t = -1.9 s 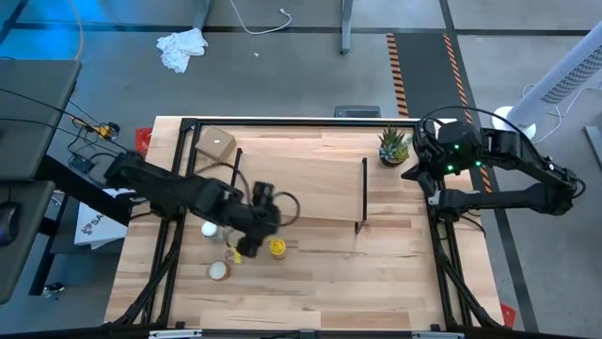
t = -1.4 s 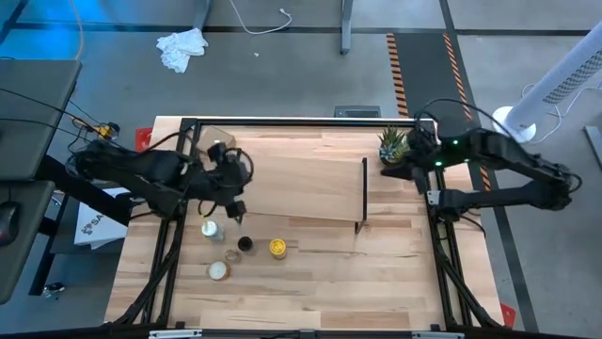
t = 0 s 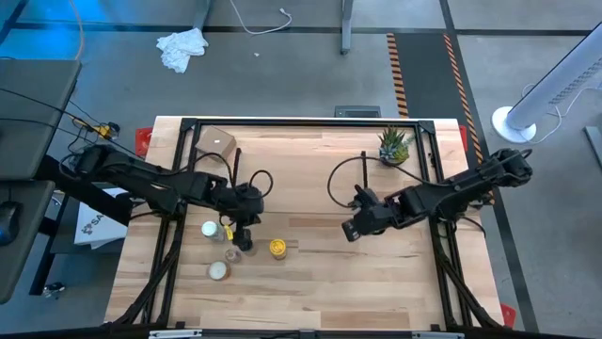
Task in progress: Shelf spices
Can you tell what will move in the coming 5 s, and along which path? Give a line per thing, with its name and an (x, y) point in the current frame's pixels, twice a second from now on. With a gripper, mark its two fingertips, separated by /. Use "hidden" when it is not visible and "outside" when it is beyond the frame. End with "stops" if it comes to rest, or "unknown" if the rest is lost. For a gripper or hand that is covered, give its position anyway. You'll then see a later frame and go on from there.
wooden shelf with black legs: (298, 184) (297, 161) stops
robot's left gripper: (261, 221)/(261, 221) (263, 192)/(263, 192) (230, 204)/(230, 204) (225, 222)/(225, 222) (218, 224)/(216, 232) (213, 215)/(210, 235) (214, 216)/(213, 236) (215, 216)/(212, 237) (215, 216)/(212, 237) (210, 218)/(209, 238) (213, 221)/(213, 240)
robot's right gripper: (351, 224)/(351, 224) (351, 200)/(351, 200) (347, 201)/(347, 201) (343, 208)/(343, 208) (343, 220)/(343, 220) stops

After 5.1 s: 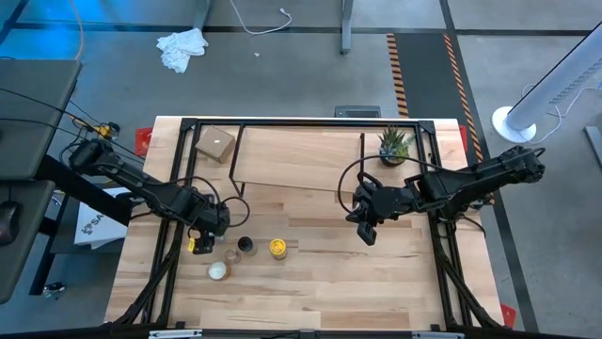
white spice bottle: (213, 231) hidden hidden (238, 192) (266, 145) hidden hidden hidden (254, 141) stops
robot's left gripper: (214, 222)/(213, 241) (217, 226)/(217, 244) (216, 232)/(216, 244) (237, 175)/(237, 190) (271, 139)/(270, 152) (276, 139)/(276, 151) (265, 143)/(269, 154) (258, 142)/(267, 152) (250, 131)/(264, 143) (255, 117)/(266, 131) (283, 114)/(286, 131)
robot's right gripper: (347, 219)/(347, 219) (347, 219)/(347, 219) (347, 219)/(347, 219) (349, 218)/(349, 218) (357, 198)/(357, 198) (374, 190)/(374, 190) (375, 186)/(375, 186) (375, 186)/(375, 186) (375, 183)/(375, 183) stops

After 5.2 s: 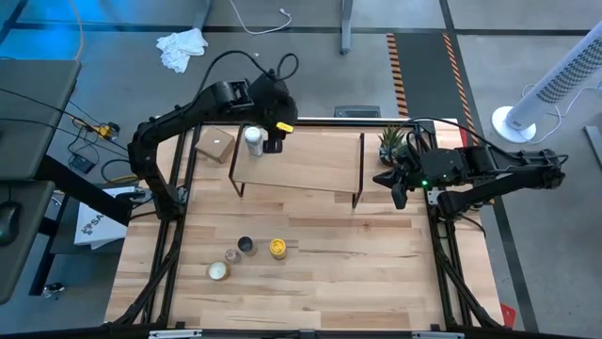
robot's left gripper: (292, 118)/(291, 130) (304, 139)/(304, 139) (295, 152)/(295, 152) (279, 150)/(279, 150) (273, 142)/(273, 142) (264, 135)/(264, 135) (272, 137)/(272, 137) (272, 181)/(272, 181) (249, 232)/(249, 233) (279, 223)/(276, 236) (279, 238)/(272, 259)
robot's right gripper: (374, 179)/(374, 179) (375, 179)/(375, 179) (380, 174)/(380, 174) (380, 172)/(380, 172) (380, 170)/(380, 170) (380, 169)/(380, 169) (380, 169)/(380, 169) (381, 176)/(381, 176) (381, 194)/(381, 194) (372, 197)/(372, 197) (373, 199)/(373, 199)

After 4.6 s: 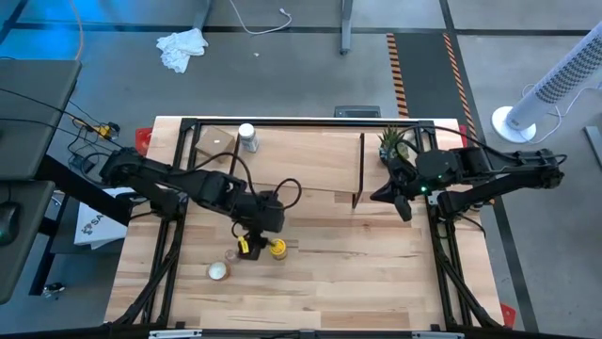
yellow-lidded spice jar: (278, 249) hidden hidden hidden hidden hidden hidden hidden (267, 173) (263, 158) (265, 152)
robot's left gripper: (279, 230)/(275, 245) (280, 239)/(273, 259) (285, 241)/(275, 260) (285, 237)/(276, 255) (283, 240)/(273, 258) (284, 243)/(275, 260) (278, 247)/(269, 264) (280, 248)/(273, 262) (281, 214)/(276, 230) (258, 143)/(258, 157) (266, 151)/(267, 165)
robot's right gripper: (371, 198)/(371, 198) (374, 199)/(374, 199) (376, 200)/(376, 200) (377, 199)/(377, 199) (378, 199)/(378, 199) (378, 199)/(378, 199) (377, 199)/(377, 199) (377, 198)/(377, 198) (377, 198)/(377, 198) (367, 183)/(367, 183) (365, 177)/(365, 177)

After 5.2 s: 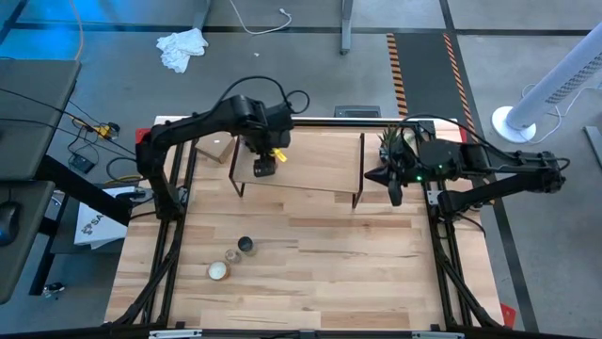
white spice bottle: hidden hidden (248, 137) (248, 137) (248, 137) (254, 141) (267, 142) (278, 147) hidden hidden hidden
robot's left gripper: (268, 147)/(270, 163) (265, 139)/(268, 160) (235, 103)/(244, 116) (229, 128)/(229, 128) (237, 127)/(237, 127) (243, 135)/(243, 135) (262, 137)/(262, 137) (272, 122)/(272, 122) (293, 155)/(293, 155) (293, 167)/(293, 167) (274, 158)/(274, 158)
robot's right gripper: (365, 176)/(365, 176) (365, 166)/(365, 166) (365, 159)/(365, 159) stops

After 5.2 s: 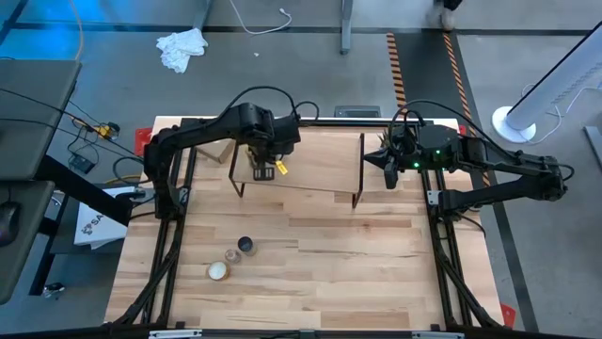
white spice bottle: hidden (278, 147) (278, 147) (278, 147) (278, 147) (278, 147) hidden hidden hidden (263, 147) (263, 147)
yellow-lidded spice jar: (258, 153) (251, 148) (251, 148) hidden hidden (249, 146) stops
robot's left gripper: (268, 154)/(268, 154) (266, 142)/(266, 142) (268, 157)/(268, 157) (259, 151)/(259, 151) (294, 140)/(294, 140) (309, 149)/(309, 149) (294, 146)/(294, 146) (286, 137)/(286, 137) (295, 159)/(295, 159) (235, 215)/(235, 216) (225, 213)/(223, 226)
robot's right gripper: (364, 157)/(364, 157) (364, 157)/(364, 157) (364, 157)/(364, 157) (365, 157)/(365, 157) (363, 154)/(363, 154) (363, 149)/(363, 149) (363, 148)/(363, 148) (363, 148)/(363, 148) (363, 149)/(363, 149) (361, 163)/(361, 163) (344, 176)/(344, 176)

